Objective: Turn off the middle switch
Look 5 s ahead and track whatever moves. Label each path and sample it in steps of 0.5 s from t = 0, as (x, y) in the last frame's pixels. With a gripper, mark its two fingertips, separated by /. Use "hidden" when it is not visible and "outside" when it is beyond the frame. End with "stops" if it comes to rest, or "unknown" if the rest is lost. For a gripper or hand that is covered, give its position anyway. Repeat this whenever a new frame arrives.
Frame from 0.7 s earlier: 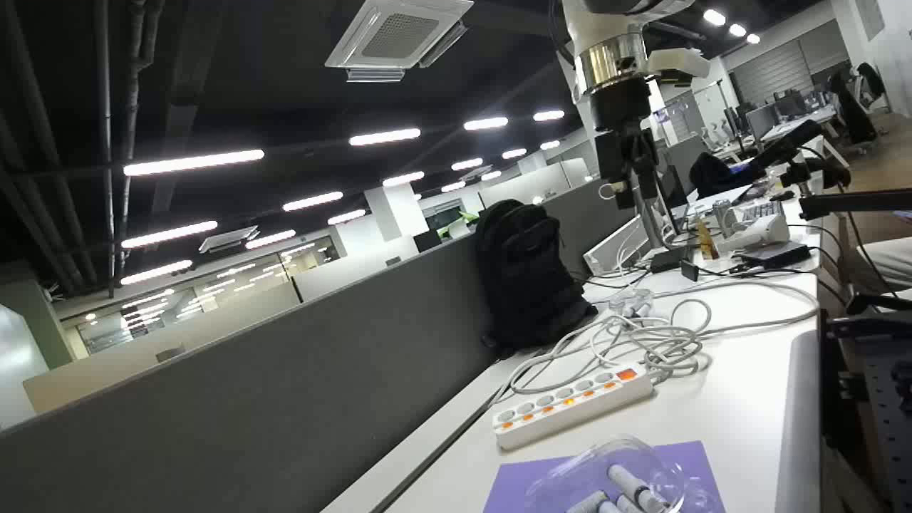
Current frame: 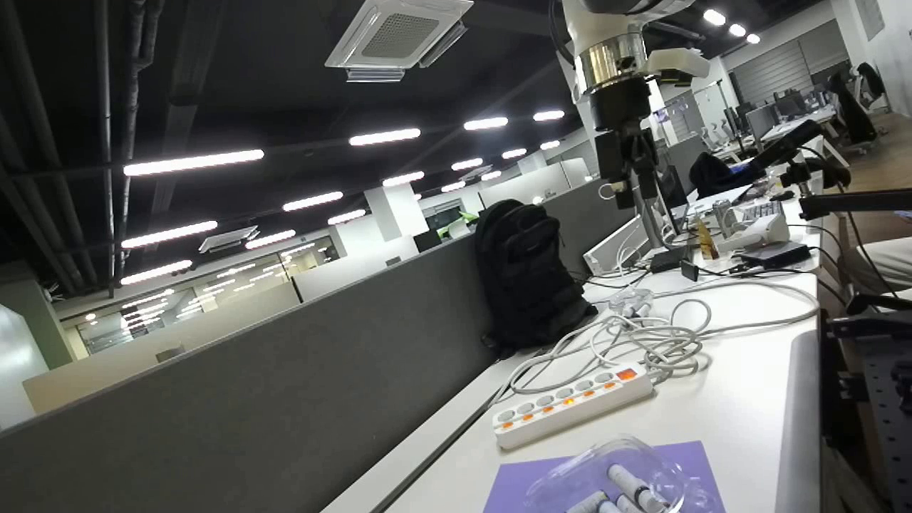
black two-finger gripper: (627, 208)/(651, 198) (618, 227)/(639, 216) (609, 245)/(626, 233) (598, 264)/(612, 252) (577, 292)/(587, 287) (568, 314)/(575, 309) (573, 329)/(578, 326) (576, 353)/(581, 351) (571, 372)/(577, 369) (569, 385)/(574, 382) (569, 391)/(574, 388)

